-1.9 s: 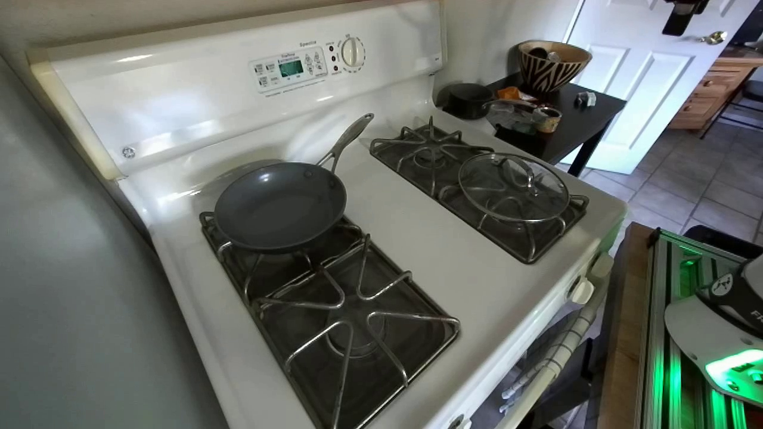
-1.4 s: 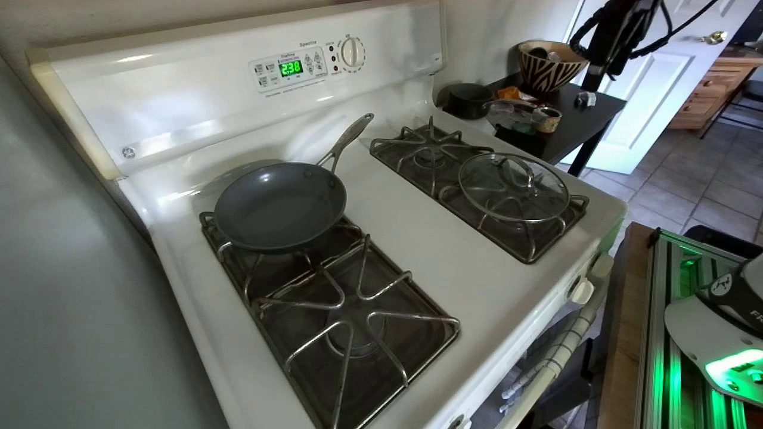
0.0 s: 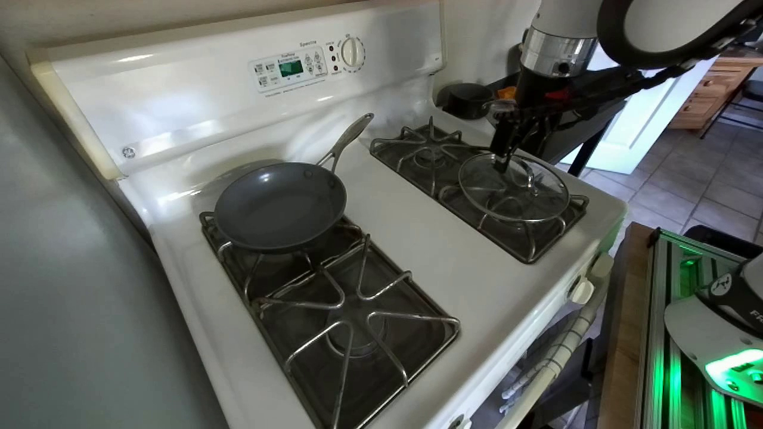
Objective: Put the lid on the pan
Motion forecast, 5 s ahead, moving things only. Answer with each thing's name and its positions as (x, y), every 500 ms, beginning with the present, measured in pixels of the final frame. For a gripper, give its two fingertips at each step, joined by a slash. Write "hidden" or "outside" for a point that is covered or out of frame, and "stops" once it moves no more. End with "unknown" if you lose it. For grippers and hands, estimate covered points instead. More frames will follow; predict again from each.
glass lid: (514, 187) (514, 187) (514, 187) (514, 187) (513, 187) (510, 187) (504, 179) (496, 171) (483, 144) (478, 145) (457, 136)
gripper: (530, 152)/(501, 170) (524, 159)/(496, 176) (518, 164)/(496, 177) (524, 163)/(499, 179) (516, 171)/(510, 174) (513, 173)/(513, 173) (508, 165)/(508, 165) (502, 153)/(502, 153) (490, 122)/(490, 122) (488, 123)/(488, 123) (469, 113)/(469, 113)

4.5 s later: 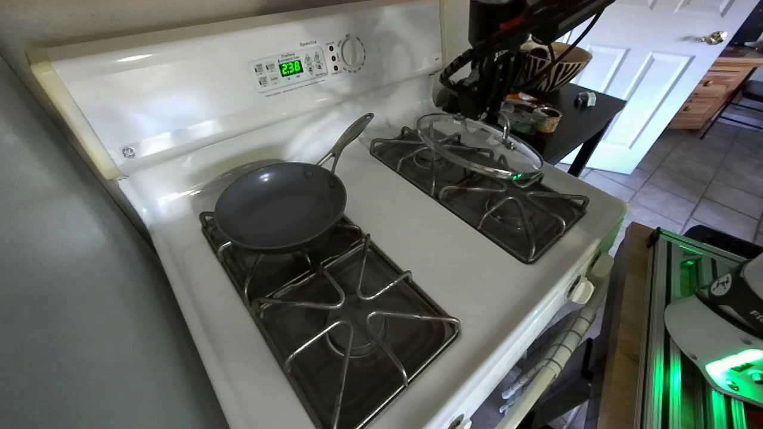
glass lid: (479, 145) (460, 137) (418, 132) (363, 142) (324, 161) (315, 166) (306, 175) (285, 180) (274, 185) (271, 189) (273, 193)
gripper: (489, 123)/(489, 123) (471, 114)/(471, 114) (431, 106)/(431, 106) (375, 109)/(375, 109) (333, 133)/(333, 133) (329, 133)/(329, 133) (319, 145)/(319, 145) (298, 149)/(298, 149) (284, 154)/(284, 154) (279, 158)/(279, 158) (280, 161)/(280, 161)

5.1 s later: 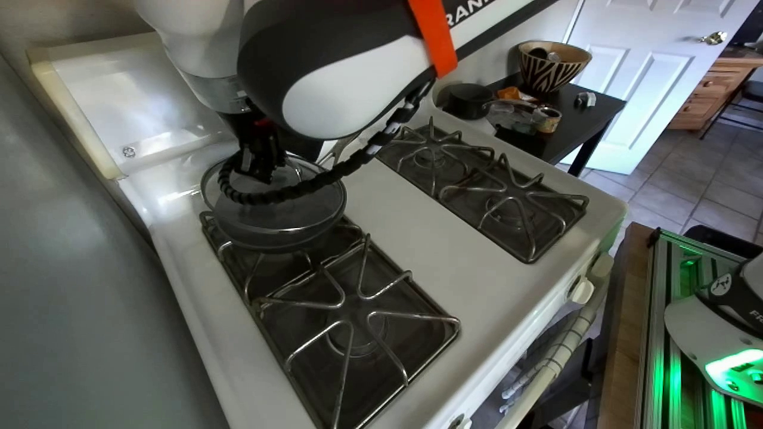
glass lid: (273, 194) (271, 196) (272, 198) (273, 200) (274, 201) (274, 201) (274, 201) (274, 201) (268, 202) (260, 203) (260, 201)
gripper: (280, 162)/(280, 162) (275, 165)/(275, 165) (277, 162)/(276, 164) (272, 142)/(264, 172) (273, 128)/(259, 179) (289, 136)/(272, 180) (286, 152)/(270, 189) (282, 169)/(272, 190) (275, 177)/(272, 181) (274, 180)/(274, 180) (268, 176)/(268, 176)

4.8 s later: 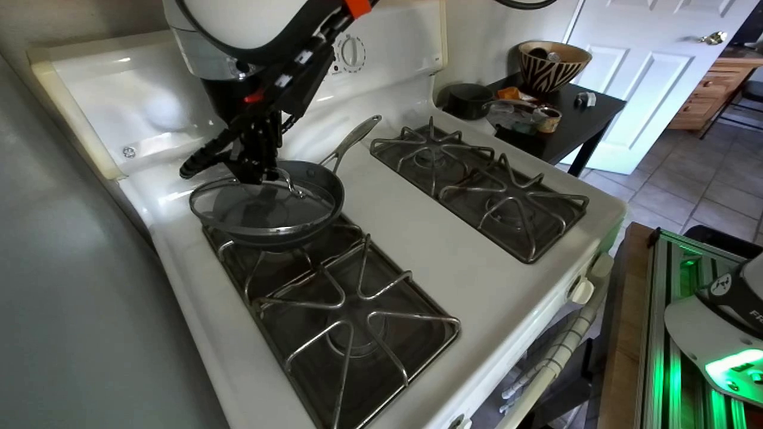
gripper: (271, 178)/(271, 178) (267, 173)/(267, 173) (267, 165)/(267, 165) (267, 163)/(267, 163) (267, 165)/(267, 165) (270, 162)/(270, 162) (271, 169)/(271, 169) (269, 170)/(269, 171) (272, 169)/(272, 169) stops

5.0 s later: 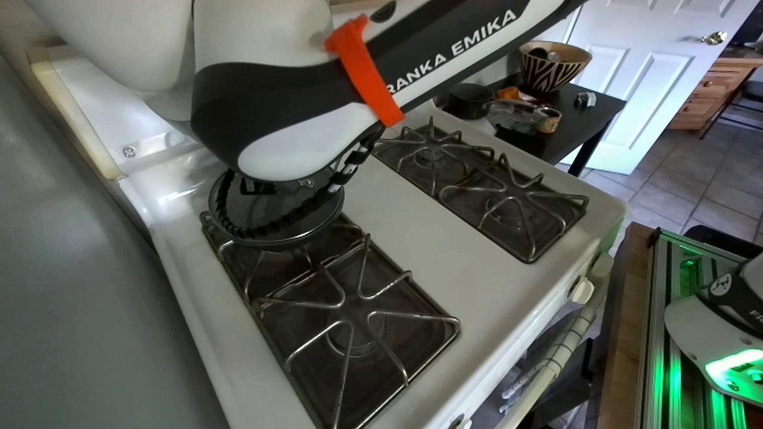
gripper: (276, 171)/(276, 171) (277, 171)/(277, 172) (281, 173)/(281, 173) (283, 174)/(283, 174) (285, 174)/(285, 174) (286, 171)/(286, 172) (286, 172)/(286, 173) (286, 152)/(285, 184) (290, 127)/(284, 179) (296, 79)/(277, 128) (301, 35)/(273, 78)

